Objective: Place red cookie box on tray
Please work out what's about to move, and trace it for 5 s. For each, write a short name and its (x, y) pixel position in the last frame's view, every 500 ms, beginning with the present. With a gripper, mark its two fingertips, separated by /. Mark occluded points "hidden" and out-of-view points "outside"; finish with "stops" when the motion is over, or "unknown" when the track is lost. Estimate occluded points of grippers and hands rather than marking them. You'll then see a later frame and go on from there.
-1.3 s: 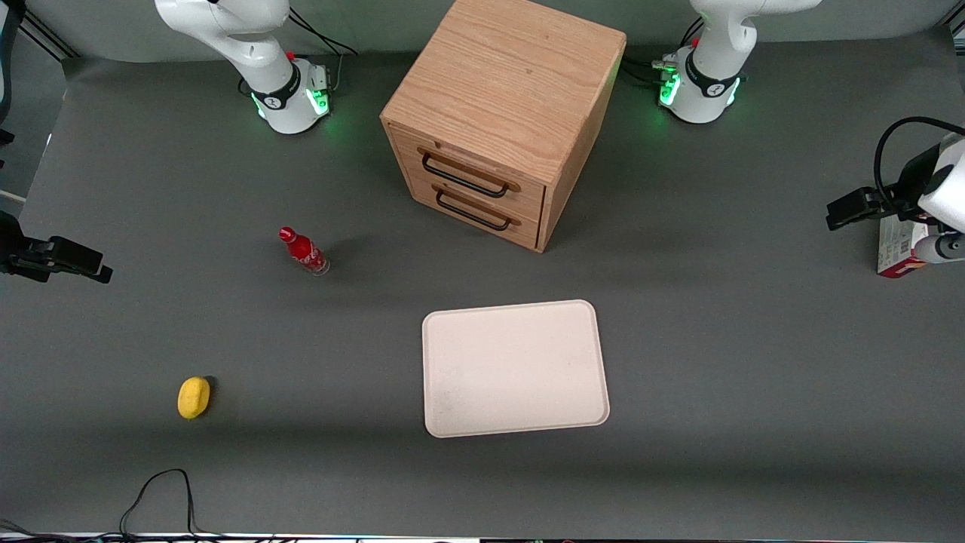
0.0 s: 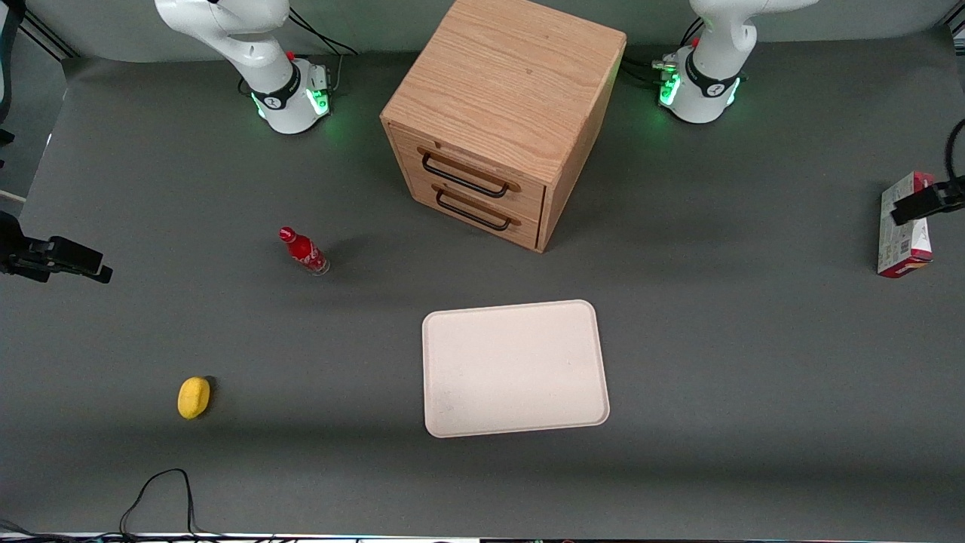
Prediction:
red cookie box: (905, 225) (905, 225) (905, 225) (905, 225) (905, 225) (905, 225) (919, 220) (935, 214) (951, 209) (943, 205) (922, 207)
gripper: (898, 218)/outside outside outside outside (915, 204)/(963, 213) (891, 216)/(936, 226) (899, 219)/(927, 227) (913, 221)/(914, 221) outside outside (931, 201)/(933, 201)

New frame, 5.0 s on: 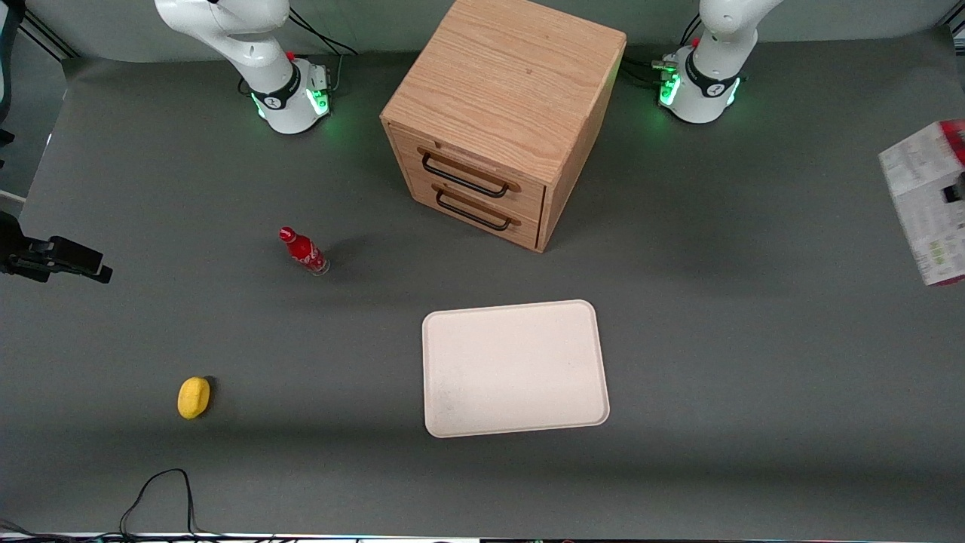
red cookie box: (933, 202) (761, 279) (706, 307) (652, 335) (598, 362) (592, 364) (582, 365) stops
gripper: (942, 197)/(944, 197) (753, 274)/(755, 274) (641, 337)/(642, 336) (600, 350)/(602, 350) (594, 357)/(595, 357) (588, 359)/(594, 358) (572, 364)/(610, 356) (578, 365)/(622, 354) (614, 361)/(660, 351) (697, 335)/(752, 327) (782, 280)/(841, 271)

